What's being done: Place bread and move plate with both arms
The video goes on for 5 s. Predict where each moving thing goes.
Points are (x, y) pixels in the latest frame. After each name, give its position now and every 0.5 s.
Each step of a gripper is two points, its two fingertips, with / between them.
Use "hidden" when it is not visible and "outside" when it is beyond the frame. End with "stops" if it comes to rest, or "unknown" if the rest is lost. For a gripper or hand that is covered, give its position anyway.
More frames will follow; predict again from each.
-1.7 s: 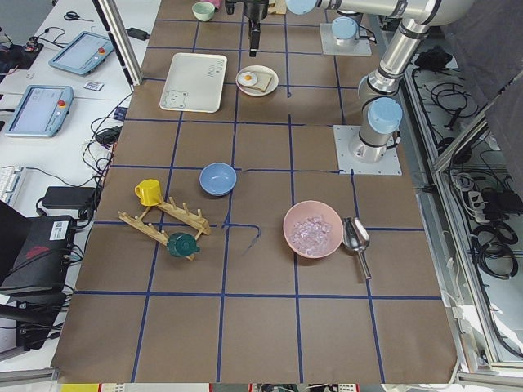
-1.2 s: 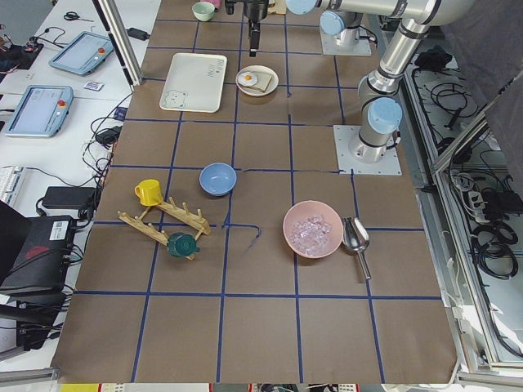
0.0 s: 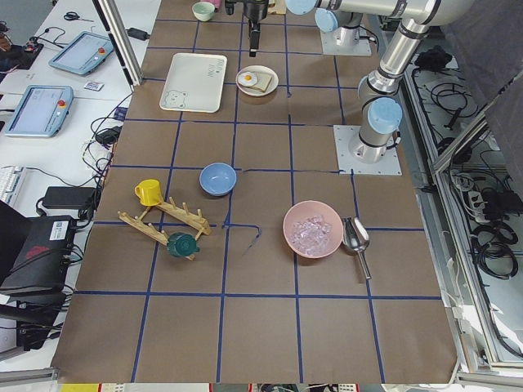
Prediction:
plain bread slice: hidden hidden hidden hidden hidden hidden hidden (248, 2) (249, 25) (251, 53) (254, 69)
robot's right gripper: outside outside outside outside outside outside outside outside (244, 13)/(244, 13) (250, 46)/(250, 46) (260, 61)/(260, 61)

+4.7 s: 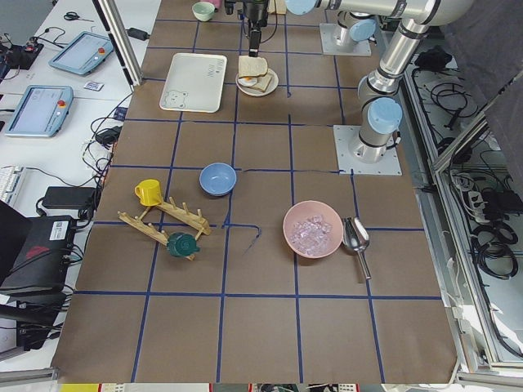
plain bread slice: (253, 67) (255, 71) (257, 75) (258, 76) (258, 76) (258, 76) (258, 76) (258, 76) (258, 76) (256, 76) (244, 73)
cream plate with bread and fried egg: (257, 81) (257, 81) (257, 81) (257, 81) (257, 81) (257, 81) (257, 81) (257, 81) (257, 81) (255, 80) (243, 78)
robot's left gripper: (252, 57)/(250, 41) (252, 57)/(250, 41) (252, 57)/(250, 41) (252, 58)/(250, 41) (251, 60)/(250, 43) (255, 66)/(253, 48) (261, 85)/(256, 69) (268, 98)/(261, 83) (268, 103)/(262, 90) (264, 97)/(263, 95) (257, 92)/(257, 91)
robot's right gripper: (255, 56)/(255, 56) (262, 64)/(262, 64) (256, 60)/(256, 59) (242, 46)/(244, 41) (231, 11)/(230, 3) outside outside stops

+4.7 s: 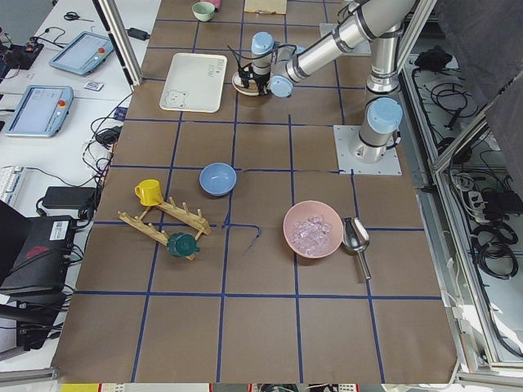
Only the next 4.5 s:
plain bread slice: (254, 75) (233, 71) (212, 67) (194, 65) (195, 74) stops
cream plate with bread and fried egg: (253, 80) (232, 76) (211, 72) (192, 69) (193, 79) stops
robot's left gripper: (261, 95)/(261, 94) (247, 89)/(247, 88) (219, 80)/(219, 79) (201, 83)/(200, 82) (202, 87)/(200, 82) (216, 70)/(207, 53) (240, 53)/(234, 36) (247, 57)/(251, 42) (245, 60)/(247, 44) (245, 60)/(246, 43)

